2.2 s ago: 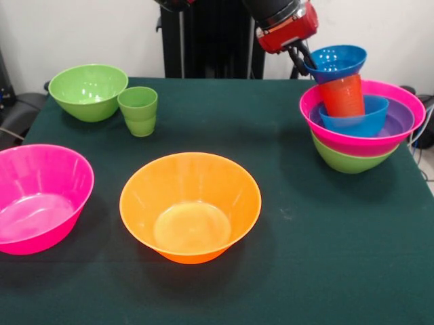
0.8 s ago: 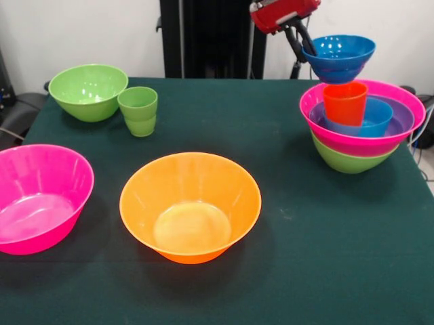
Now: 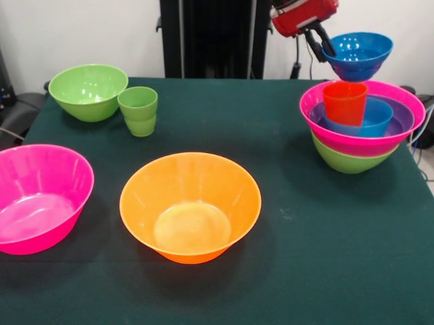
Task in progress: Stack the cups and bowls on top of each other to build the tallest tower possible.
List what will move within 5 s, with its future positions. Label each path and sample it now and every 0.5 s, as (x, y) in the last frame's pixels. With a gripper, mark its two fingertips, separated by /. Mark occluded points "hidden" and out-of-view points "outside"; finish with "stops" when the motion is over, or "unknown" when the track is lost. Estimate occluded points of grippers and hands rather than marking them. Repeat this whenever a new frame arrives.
dark blue bowl: (357, 56) (354, 59) (344, 61) (344, 61) (349, 61) (352, 63) (352, 66) (346, 69) (334, 70) (335, 68) (347, 66)
gripper: (331, 58)/(331, 58) (329, 61)/(329, 61) (317, 63)/(317, 63) (318, 63)/(318, 63) (324, 64)/(324, 64) (329, 69)/(329, 69) (328, 72)/(328, 72) (323, 73)/(323, 73) (305, 72)/(305, 72) (306, 69)/(306, 69) (319, 67)/(319, 67)

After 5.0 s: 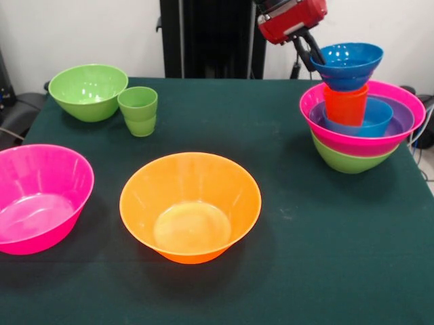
dark blue bowl: (347, 66) (356, 67) (358, 70) (357, 73) (356, 75) (344, 83) (325, 93) stops
gripper: (319, 67)/(319, 67) (331, 70)/(331, 70) (333, 73)/(333, 73) (331, 75)/(331, 75) (331, 76)/(331, 76) (338, 73)/(320, 81) (328, 74)/(306, 83) (318, 73)/(295, 81) (324, 72)/(301, 80) (327, 71)/(303, 79) (314, 44)/(287, 51)

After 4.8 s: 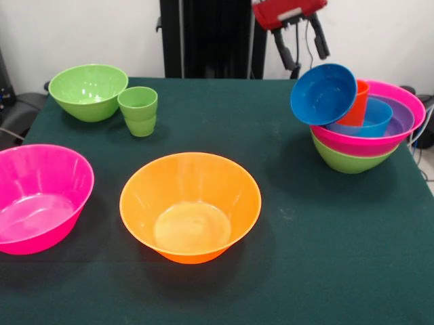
gripper: (324, 60)/(299, 68) (291, 10)/(262, 15) outside outside outside (282, 14)/(253, 23) (315, 26)/(289, 36) (343, 33)/(316, 43) (346, 50)/(320, 58) (327, 67)/(303, 72) (322, 75)/(299, 80)

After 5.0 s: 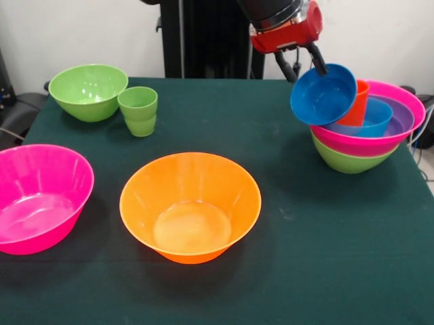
gripper: (321, 75)/(299, 80) (330, 57)/(307, 62) (335, 24)/(312, 32) (347, 21)/(323, 29) (368, 27)/(344, 35) (361, 39)/(338, 46) (340, 41)/(318, 48) (339, 44)/(317, 51) (345, 53)/(323, 59) (344, 58)/(322, 64) (345, 60)/(323, 66)

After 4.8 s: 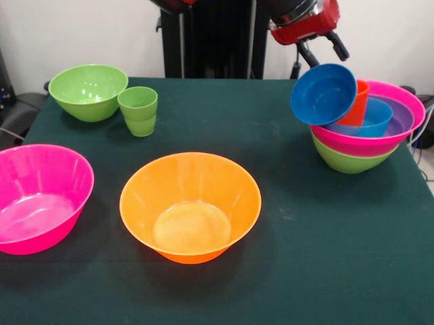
gripper: (344, 60)/(322, 66) (348, 63)/(327, 69) (351, 65)/(330, 72) (349, 65)/(328, 72) (334, 51)/(312, 58) (328, 32)/(305, 39) (338, 28)/(315, 34) (365, 31)/(340, 38) (382, 49)/(357, 56) (381, 60)/(354, 67) (360, 45)/(333, 51)

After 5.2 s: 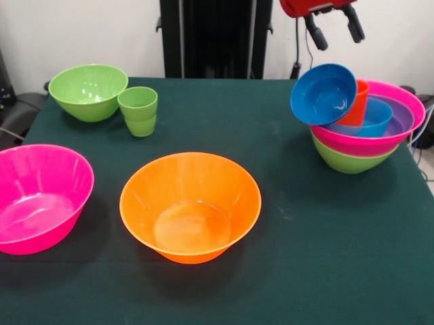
gripper: (357, 41)/(330, 47) (371, 51)/(344, 57) (384, 65)/(357, 70) (373, 75)/(346, 81) (363, 79)/(337, 84) (360, 88)/(334, 93) (350, 94)/(335, 97) (339, 97)/(339, 97) (336, 96)/(336, 96) (321, 87)/(321, 87) (325, 74)/(297, 79)

